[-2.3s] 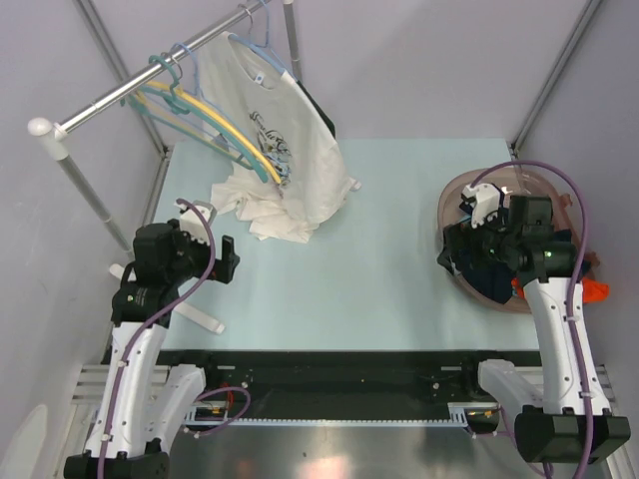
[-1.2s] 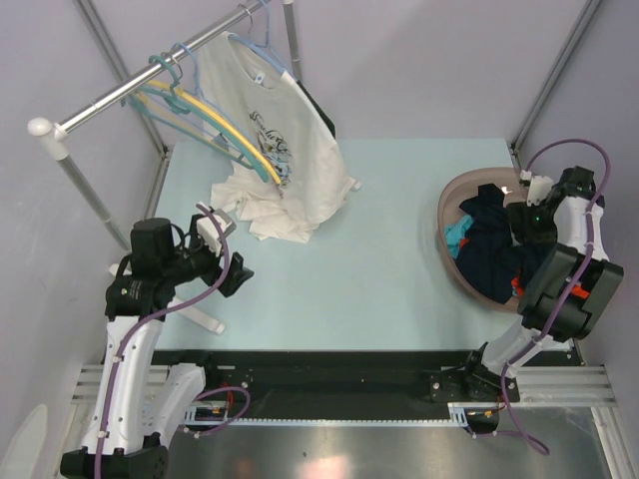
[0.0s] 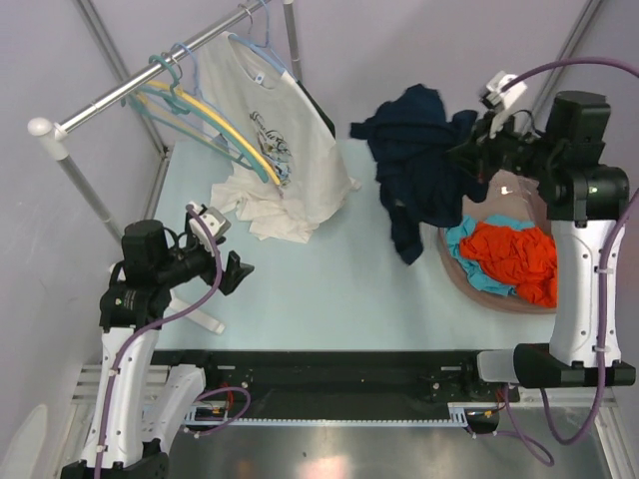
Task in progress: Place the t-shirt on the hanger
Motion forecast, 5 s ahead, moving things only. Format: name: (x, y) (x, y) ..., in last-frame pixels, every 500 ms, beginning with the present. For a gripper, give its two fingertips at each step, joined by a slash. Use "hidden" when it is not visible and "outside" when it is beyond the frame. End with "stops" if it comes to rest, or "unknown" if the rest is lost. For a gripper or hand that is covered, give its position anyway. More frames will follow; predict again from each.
navy t-shirt: (417, 165) (373, 230) (332, 292) (336, 279) (341, 266) (344, 265) (347, 265) (341, 266) (329, 266) (329, 264) (335, 259)
robot's left gripper: (227, 240)/(253, 266) (232, 255)/(254, 284) (263, 280)/(270, 316) (280, 290)/(285, 321) (251, 277)/(251, 277) (277, 264)/(287, 293) (324, 299)/(320, 319) (307, 243)/(307, 243) (289, 229)/(289, 229) (285, 235)/(285, 235) (275, 257)/(275, 257)
robot's right gripper: (446, 151)/(446, 151) (394, 249)/(410, 235) (366, 318)/(374, 305) (366, 265)/(366, 265) (381, 238)/(396, 222) (412, 292)/(425, 276) (419, 295)/(432, 278) (414, 281)/(432, 262) (388, 308)/(397, 287) (363, 341)/(362, 315) (401, 259)/(401, 259)

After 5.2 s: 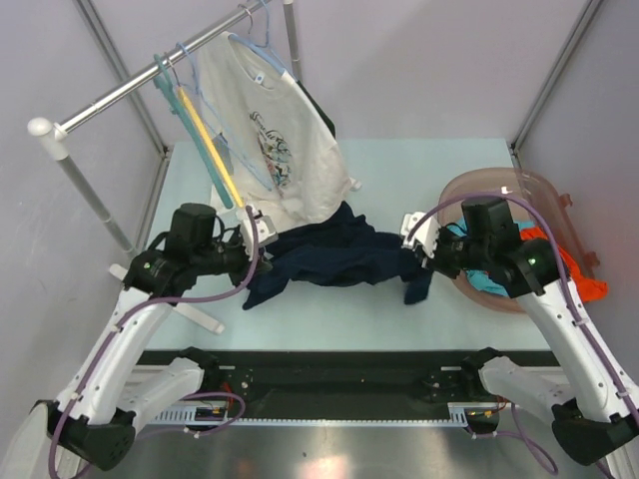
navy t-shirt: (337, 257) (336, 241) (334, 225) (343, 261) (351, 295) (349, 294) (346, 291) (346, 290) (350, 292) stops
teal hanger: (189, 130) (189, 129) (190, 129) (191, 128) (193, 127) (196, 122) (196, 117) (194, 115) stops
yellow hanger: (205, 134) (206, 132) (207, 131) (208, 128) (209, 125) (210, 120) (208, 117) (207, 114) (204, 112) stops
thin light blue hanger: (219, 127) (216, 127) (214, 127) (215, 125) (217, 123) (216, 120) (214, 117) (209, 115) (207, 114) stops
robot's left gripper: (272, 266)/(272, 266) (270, 244)/(270, 244) (222, 189)/(222, 189) (256, 272)/(256, 272) (266, 300)/(266, 300) (270, 299)/(270, 299) (260, 264)/(260, 264) (278, 302)/(278, 302) (279, 306)/(280, 313) (259, 252)/(273, 288) (220, 198)/(254, 214)
robot's right gripper: (418, 258)/(418, 258) (434, 215)/(434, 215) (469, 153)/(469, 153) (423, 260)/(423, 260) (407, 291)/(410, 282) (391, 292)/(395, 274) (394, 231)/(394, 231) (417, 297)/(417, 297) (418, 313)/(421, 299) (403, 250)/(418, 218) (355, 170)/(374, 141)

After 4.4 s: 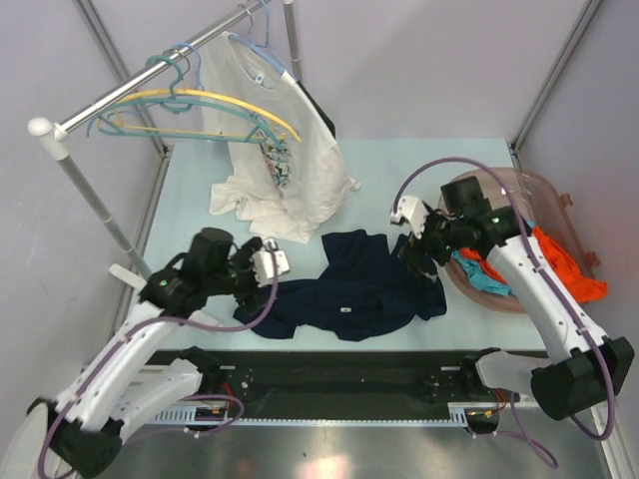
teal hanger: (185, 114) (191, 113) (190, 112) (189, 112) (189, 112) (189, 113) (180, 118) (169, 124) (155, 124) (153, 125) (184, 146)
robot's left gripper: (265, 266)/(275, 299) (233, 221)/(263, 246) (195, 149)/(227, 147) (204, 122)/(220, 108) (205, 113)/(216, 96) (210, 101)/(221, 82) (213, 94)/(220, 80) (182, 99)/(185, 90) (188, 116)/(189, 113) (195, 110)/(196, 108) (223, 139)/(224, 138)
robot's right gripper: (410, 273)/(421, 242) (363, 174)/(382, 144) (360, 177)/(382, 146) (365, 174)/(388, 143) (366, 176)/(388, 144) (366, 178)/(388, 146) (367, 179)/(388, 147) (366, 179)/(388, 147) (367, 180)/(388, 148) (363, 184)/(383, 151) (314, 206)/(327, 170)

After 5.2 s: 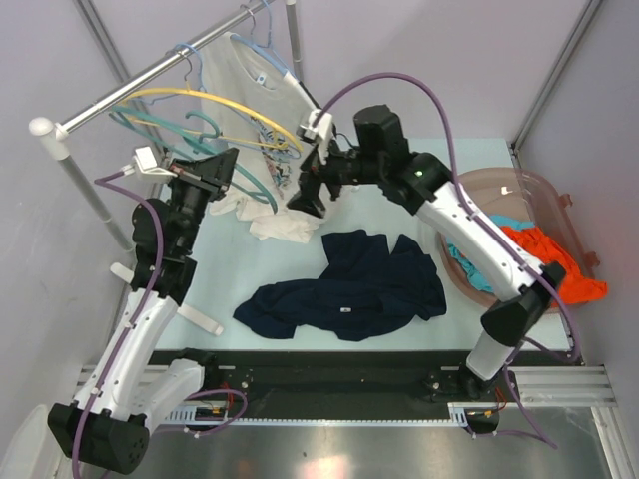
teal hanger: (196, 154) (188, 155) (256, 173) (325, 266) (336, 280) (348, 284) (352, 281) (376, 283) (396, 288) (403, 290) (397, 286)
robot's left gripper: (234, 149)/(234, 148) (233, 157)/(234, 156) (240, 205)/(265, 213) (259, 238)/(272, 278) (292, 285)/(293, 292) (300, 287)/(300, 290) (304, 286)/(304, 288) (297, 283)/(299, 307) (300, 291)/(299, 312) (305, 298)/(304, 303) (304, 297)/(304, 297)
robot's right gripper: (287, 205)/(299, 170) (238, 205)/(242, 193) (313, 211)/(314, 208) (384, 289)/(384, 286) (387, 298)/(387, 295) (353, 282)/(353, 258) (336, 275)/(335, 267) (366, 276)/(367, 276) (392, 277)/(392, 277) (385, 281)/(385, 280) (382, 276)/(382, 275)

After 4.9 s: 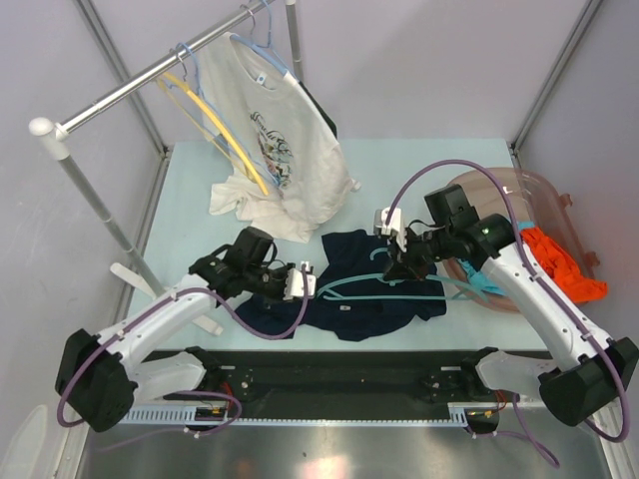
teal hanger: (399, 285) (383, 287) (361, 286) (340, 284) (332, 293) (327, 302) (328, 303) (331, 306) (332, 308) (332, 307) (335, 302)
robot's left gripper: (304, 299)/(304, 299) (309, 294)/(309, 294) (318, 290)/(318, 290) (315, 274)/(315, 290) (322, 282)/(322, 282) (315, 296)/(315, 298) (317, 299)/(317, 301) (317, 299)/(317, 301) (317, 301)/(317, 303) (318, 300)/(318, 302) (320, 297)/(320, 299)
robot's right gripper: (383, 275)/(383, 275) (372, 278)/(372, 277) (349, 282)/(349, 281) (329, 279)/(329, 278) (324, 277)/(324, 275) (366, 269)/(377, 250) (375, 313)/(384, 294) (366, 307)/(377, 288) (352, 309)/(358, 288) (341, 297)/(346, 284) (351, 311)/(359, 294)

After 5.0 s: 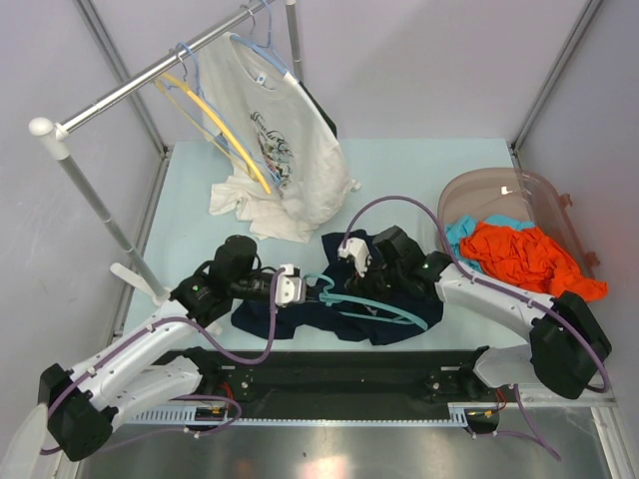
teal hanger: (334, 302) (341, 283) (327, 256) (329, 255) (330, 262) (330, 263) (330, 263) (321, 260) (325, 268) (329, 273) (347, 268)
yellow hanger: (211, 129) (211, 129) (211, 129) (211, 129) (211, 129) (211, 129) (209, 130) (204, 132) (202, 133) stops
robot's left gripper: (320, 297)/(320, 299) (324, 277)/(325, 279) (314, 251)/(316, 251) (315, 250)/(316, 251) (317, 264)/(318, 265) (317, 267)/(318, 268) (316, 265)/(317, 266) (307, 262)/(308, 263) (300, 269)/(300, 271) (304, 274)/(304, 276) (334, 262)/(335, 264)
robot's right gripper: (351, 311)/(359, 294) (412, 265)/(431, 253) (410, 280)/(426, 262) (379, 299)/(382, 293) (400, 265)/(406, 258) (378, 268)/(399, 248) (385, 279)/(408, 261) (414, 261)/(419, 258) (412, 263)/(412, 263) (418, 259)/(418, 259) (405, 256)/(405, 256)

